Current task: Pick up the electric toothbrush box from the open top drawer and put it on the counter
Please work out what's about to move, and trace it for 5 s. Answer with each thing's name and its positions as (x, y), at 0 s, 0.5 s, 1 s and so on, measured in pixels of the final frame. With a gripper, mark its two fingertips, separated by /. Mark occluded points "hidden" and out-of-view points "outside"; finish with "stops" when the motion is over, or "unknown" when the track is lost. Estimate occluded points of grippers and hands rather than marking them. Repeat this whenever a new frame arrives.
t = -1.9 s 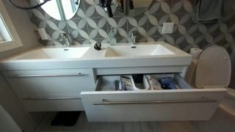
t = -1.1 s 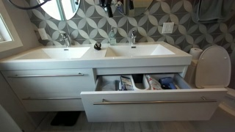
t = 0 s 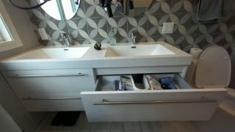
gripper: (132, 9)/(113, 17) (124, 21)/(108, 28) (112, 41)/(99, 49) (112, 52)/(100, 60) (113, 51)/(102, 60) (116, 60)/(106, 68) (120, 73)/(111, 80) (120, 74)/(111, 81) (123, 74)/(113, 81) (128, 76)/(119, 82) (128, 79)/(119, 85)

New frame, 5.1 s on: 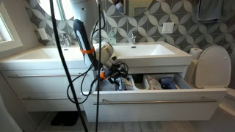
gripper: (128, 80)/(119, 85) (129, 83)/(121, 87) (128, 83)/(121, 87) (128, 84)/(122, 88) (127, 85)/(123, 88) (128, 85)/(124, 88) (129, 85)/(125, 87) (129, 84)/(126, 86) (128, 85)/(127, 86) (127, 85)/(126, 86) (127, 83)/(126, 84)

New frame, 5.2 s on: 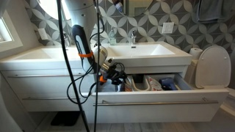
purple electric toothbrush box: (126, 85) (124, 84) (119, 80) (118, 80) (115, 77) (108, 74) (97, 71) (95, 71) (94, 72) (95, 69) (93, 56)
gripper: (127, 83)/(126, 84) (126, 82)/(125, 83) (123, 79)/(122, 80) (122, 79)/(121, 80) (120, 76)/(119, 78) (114, 74)/(113, 75) (103, 71)/(102, 72) (101, 71)/(100, 72) (102, 74)/(101, 76) (105, 71)/(104, 72) (104, 54)/(103, 56)

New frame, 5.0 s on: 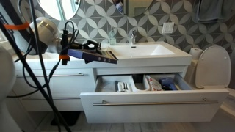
purple electric toothbrush box: (93, 56) (94, 44) (94, 44) (84, 41) (81, 41) (88, 46) (95, 51) (95, 52) (94, 54) stops
gripper: (104, 54)/(103, 56) (103, 41)/(103, 43) (103, 42)/(103, 43) (90, 38)/(90, 40) (83, 37)/(83, 39) (86, 42)/(86, 43) (90, 45)/(90, 46) (90, 46)/(89, 47) (89, 46)/(88, 50) (88, 46)/(84, 53) (83, 44)/(77, 53)

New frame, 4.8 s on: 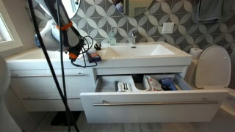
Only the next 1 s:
gripper: (85, 45)/(80, 53) (81, 43)/(73, 50) (78, 41)/(68, 45)

